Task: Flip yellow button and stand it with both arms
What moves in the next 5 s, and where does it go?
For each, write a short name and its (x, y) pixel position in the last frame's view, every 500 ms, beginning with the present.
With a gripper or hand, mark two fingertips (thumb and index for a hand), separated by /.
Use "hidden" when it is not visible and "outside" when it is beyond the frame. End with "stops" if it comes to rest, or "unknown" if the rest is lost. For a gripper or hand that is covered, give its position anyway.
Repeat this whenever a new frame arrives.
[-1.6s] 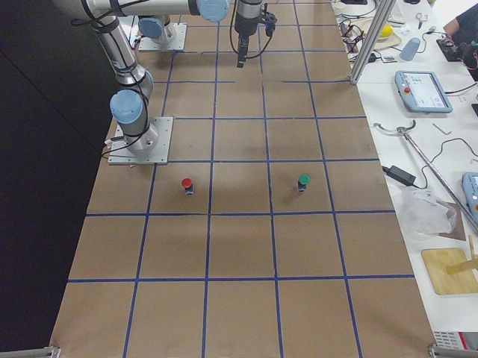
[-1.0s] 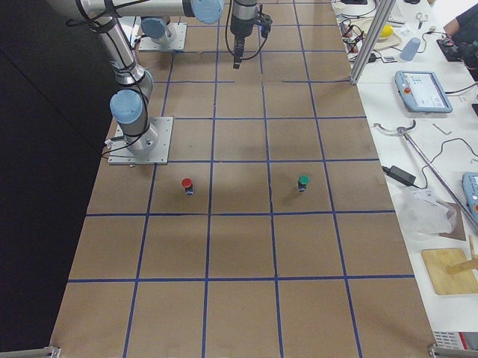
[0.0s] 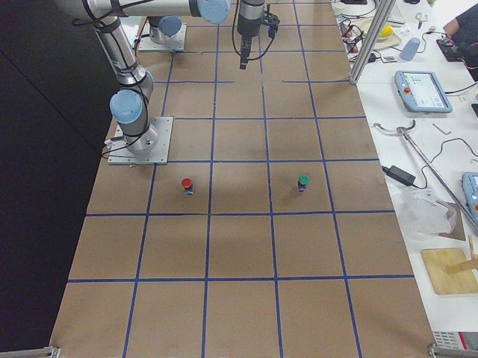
robot's left gripper: outside outside/(252, 0) (257, 1)/(249, 6) (253, 3)/(249, 6) (256, 1)/(253, 3) (251, 2)/(248, 3) (245, 9)/(244, 6) (237, 9)/(236, 3) stops
robot's right gripper: (245, 55)/(243, 69) (245, 55)/(244, 69) (245, 55)/(244, 69) (245, 55)/(244, 69) (244, 55)/(242, 69) (243, 55)/(242, 69) (247, 49)/(240, 63) (256, 34)/(241, 47) (268, 23)/(248, 33) (263, 17)/(242, 25) (254, 14)/(235, 22)

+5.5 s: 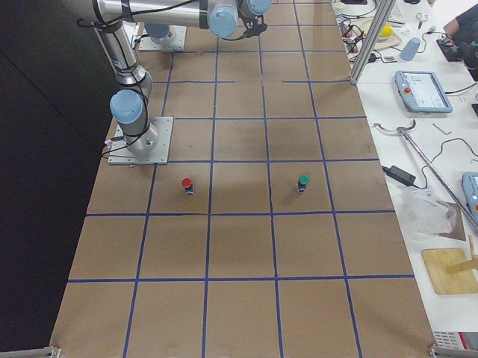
yellow push button: hidden hidden hidden hidden hidden hidden (250, 89) (256, 124) (261, 158) (260, 166) (258, 171)
human hand: outside outside outside outside outside outside outside outside (450, 38)/(456, 45) (443, 34)/(445, 38) (436, 30)/(433, 31)
robot's left gripper: (238, 10)/(238, 3) (238, 10)/(237, 3) (238, 10)/(237, 3) (237, 10)/(237, 3) (236, 15)/outside (233, 17)/(233, 1) (236, 19)/(235, 13) outside/(243, 2) outside outside outside
robot's right gripper: (250, 11)/(230, 19) (249, 11)/(230, 18) (244, 13)/(234, 17) (244, 15)/(235, 18) (247, 21)/(239, 24) (253, 49)/(245, 53) (252, 89)/(247, 95) (259, 124)/(257, 130) (264, 154)/(263, 161) (263, 168)/(261, 174) (260, 170)/(258, 176)

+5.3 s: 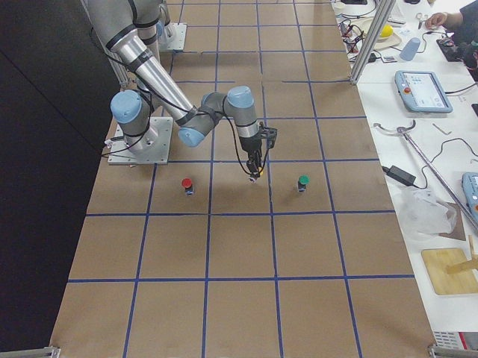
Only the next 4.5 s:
robot's right gripper: (259, 171)/(257, 177) (257, 176)/(255, 181) (254, 175)/(252, 181) (254, 168)/(250, 181) (254, 155)/(251, 169) (249, 125)/(247, 139) (238, 79)/(238, 93) (236, 57)/(236, 73) (235, 53)/(235, 68) (235, 53)/(236, 67)

